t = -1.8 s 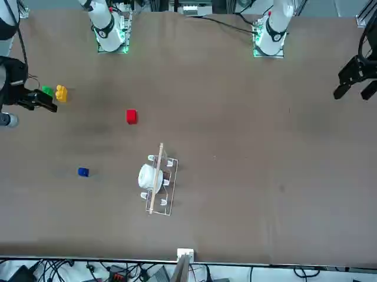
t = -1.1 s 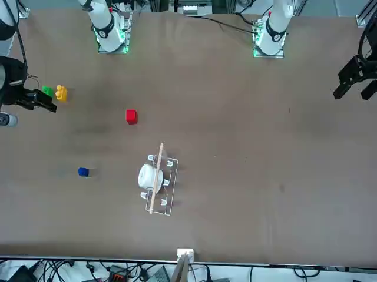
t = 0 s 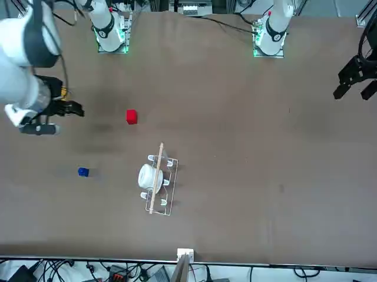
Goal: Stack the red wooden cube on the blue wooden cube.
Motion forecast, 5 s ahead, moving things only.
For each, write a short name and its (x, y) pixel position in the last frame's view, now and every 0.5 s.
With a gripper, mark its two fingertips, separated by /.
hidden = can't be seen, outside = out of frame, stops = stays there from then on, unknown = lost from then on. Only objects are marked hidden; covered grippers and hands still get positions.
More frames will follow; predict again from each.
red wooden cube: (131, 117) (131, 117) (131, 117) (131, 117) (131, 117) (131, 117) (131, 117) (132, 118) (131, 119) (126, 122) (110, 126)
left gripper: (82, 116)/(84, 112) (107, 107)/(108, 104) (125, 105)/(127, 103) (130, 108)/(132, 107) (129, 115)/(137, 111) (128, 117)/(138, 113) (127, 119)/(138, 115) (127, 120)/(138, 117) (126, 121)/(137, 118) (120, 124)/(132, 121) (104, 128)/(117, 125)

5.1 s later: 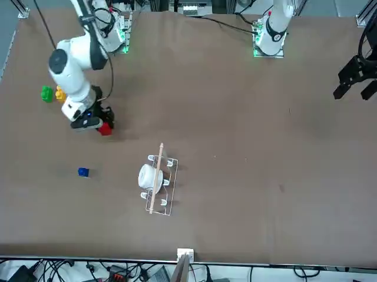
red wooden cube: (104, 128) (87, 134) (74, 144) (71, 156) (71, 165) (74, 168) (75, 169) stops
left gripper: (99, 130)/(112, 126) (82, 136)/(95, 132) (69, 147)/(82, 142) (66, 159)/(79, 154) (66, 168)/(79, 162) (69, 171)/(82, 166) (70, 172)/(83, 166) stops

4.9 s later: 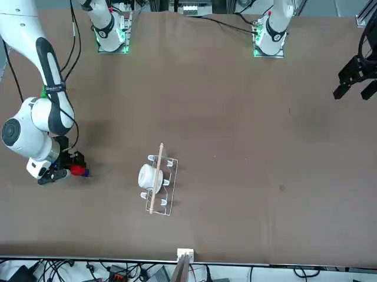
left gripper: (72, 171)/(85, 165) (72, 171)/(85, 165) (72, 171)/(84, 166) (72, 171)/(84, 166) (72, 171)/(84, 166) (72, 171)/(85, 166) (72, 171)/(85, 166) (72, 171)/(85, 166) (68, 174)/(85, 167) (55, 159)/(73, 152) (41, 143)/(61, 137)

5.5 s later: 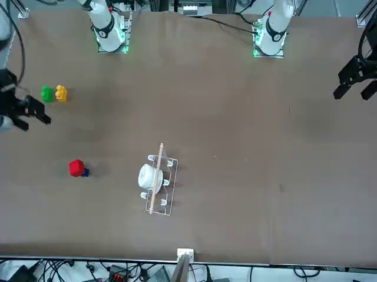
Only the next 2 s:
left gripper: (27, 128)/(50, 122) (19, 103)/(43, 102) (16, 98)/(41, 101) (19, 98)/(44, 102) (22, 99)/(47, 102)

